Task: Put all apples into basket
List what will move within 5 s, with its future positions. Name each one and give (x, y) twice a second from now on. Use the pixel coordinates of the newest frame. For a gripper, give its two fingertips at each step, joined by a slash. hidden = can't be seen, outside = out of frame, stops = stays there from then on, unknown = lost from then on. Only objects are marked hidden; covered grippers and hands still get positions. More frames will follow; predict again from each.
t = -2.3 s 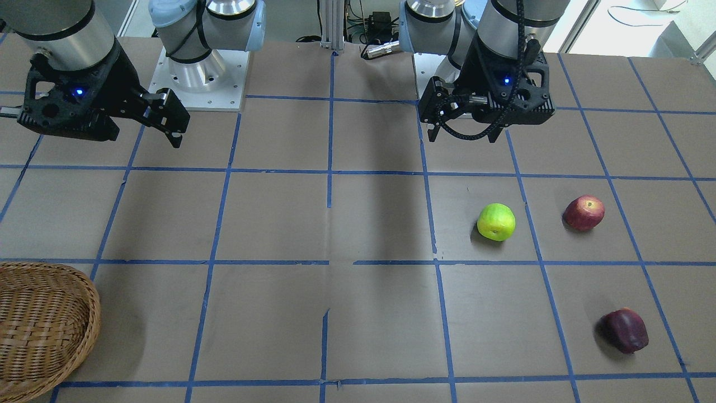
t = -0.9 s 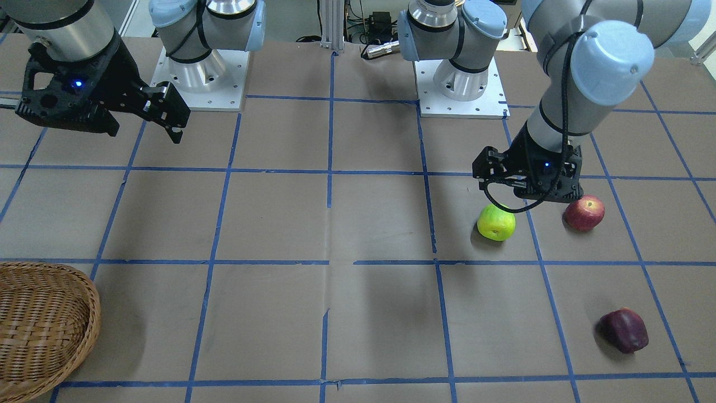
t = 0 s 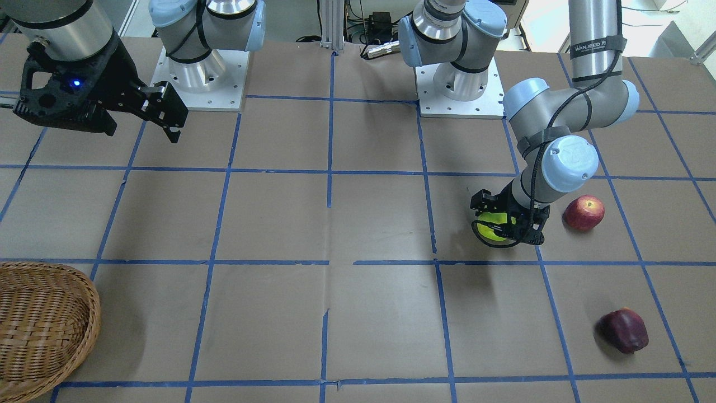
green apple: (494, 224) (452, 235) (410, 246) (374, 253) (345, 255) (321, 258) (324, 258) (326, 259) (327, 260) (327, 261) (239, 270)
red apple: (583, 213) (583, 213) (583, 213) (583, 213) (583, 213) (583, 213) (583, 213) (583, 213) (583, 213) (583, 213) (543, 227)
robot's left gripper: (512, 222)/(476, 213) (508, 229)/(476, 223) (468, 245)/(433, 244) (361, 246)/(327, 250) (345, 250)/(309, 256) (396, 255)/(355, 266) (542, 255)/(498, 259) (618, 234)/(575, 229) (604, 218)/(567, 213) (595, 212)/(560, 209) (596, 219)/(568, 217)
robot's right gripper: (176, 139)/(118, 132) (175, 140)/(117, 132) (175, 139)/(117, 132) (174, 140)/(116, 133) (173, 146)/(116, 139) (180, 187)/(125, 181) (258, 238)/(206, 240) (329, 254)/(285, 263) (345, 251)/(304, 261) (344, 253)/(305, 263) (338, 264)/(303, 272)

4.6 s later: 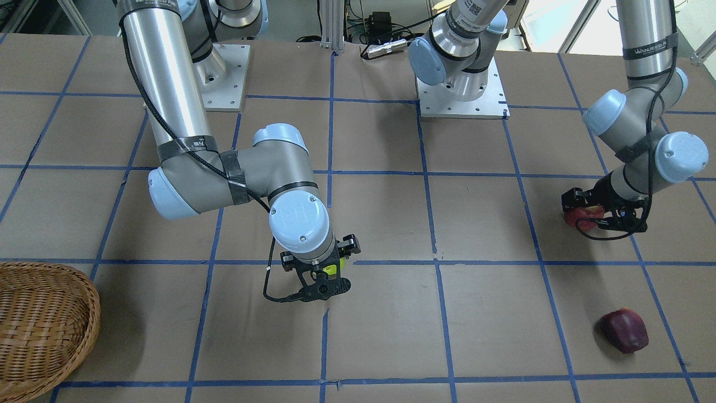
green apple: (327, 261) (224, 271) (121, 282) (63, 288) hidden hidden hidden hidden hidden hidden hidden
red apple: (583, 213) (536, 229) (490, 245) (419, 252) (343, 251) (338, 254) (333, 257) (330, 259) stops
robot's left gripper: (595, 213)/(561, 209) (598, 221)/(569, 219) (544, 238)/(514, 241) (419, 242)/(389, 253) (347, 240)/(317, 251) (348, 242)/(309, 255) (423, 260)/(378, 271) (570, 293)/(523, 298) (647, 308)/(602, 312) (646, 319)/(605, 325) (637, 330)/(598, 333)
robot's right gripper: (344, 254)/(304, 264) (336, 265)/(301, 273) (211, 288)/(167, 289) (31, 307)/outside outside outside outside (174, 292)/(121, 298) (287, 264)/(241, 264) (334, 253)/(292, 250) (347, 257)/(307, 253)

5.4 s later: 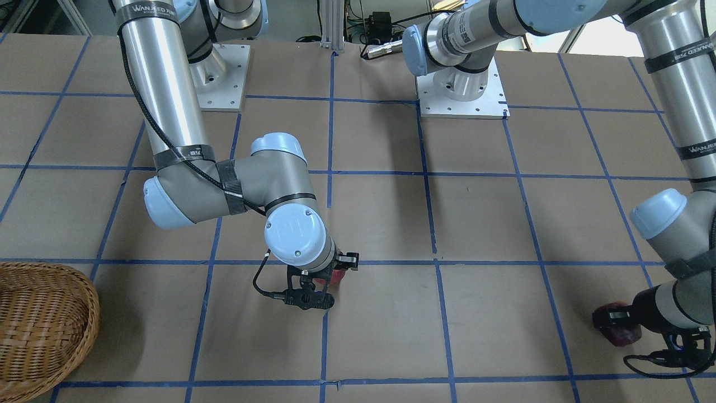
red apple: (328, 264) (214, 277) (100, 290) (49, 304) (24, 319) (2, 332) stops
dark purple-red apple: (616, 324) (523, 297) (429, 271) (383, 260) (356, 256) (332, 252) stops
robot's left gripper: (626, 323)/(594, 325) (573, 292)/(539, 293) (455, 260)/(421, 265) (359, 248)/(326, 251) (345, 245)/(309, 246) (363, 214)/(320, 215) (448, 146)/(399, 142) (494, 124)/(443, 122) (502, 132)/(451, 131) stops
robot's right gripper: (343, 263)/(311, 260) (286, 278)/(250, 269) (135, 294)/(92, 285) (25, 305)/outside (11, 317)/outside (15, 303)/outside (114, 278)/(60, 282) (257, 265)/(210, 275) (335, 258)/(293, 267) (356, 244)/(317, 253) (354, 244)/(316, 253)

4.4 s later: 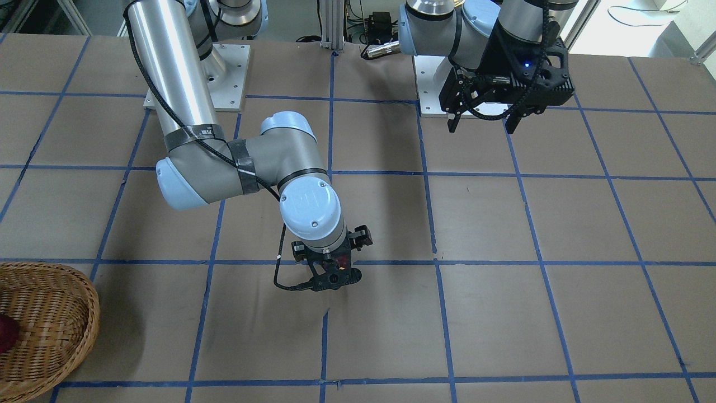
dark purple-red apple: (332, 252) (332, 252) (301, 259) (190, 284) (79, 308) (24, 322) (40, 322) stops
robot's right gripper: (355, 246)/(315, 254) (354, 243)/(316, 251) (338, 259)/(306, 264) (217, 295)/(178, 290) (80, 304)/(36, 298) (54, 318)/(12, 313) (66, 318)/(19, 313) (63, 285)/(8, 282) (123, 211)/(66, 208) (194, 161)/(138, 160) (203, 135)/(148, 135)

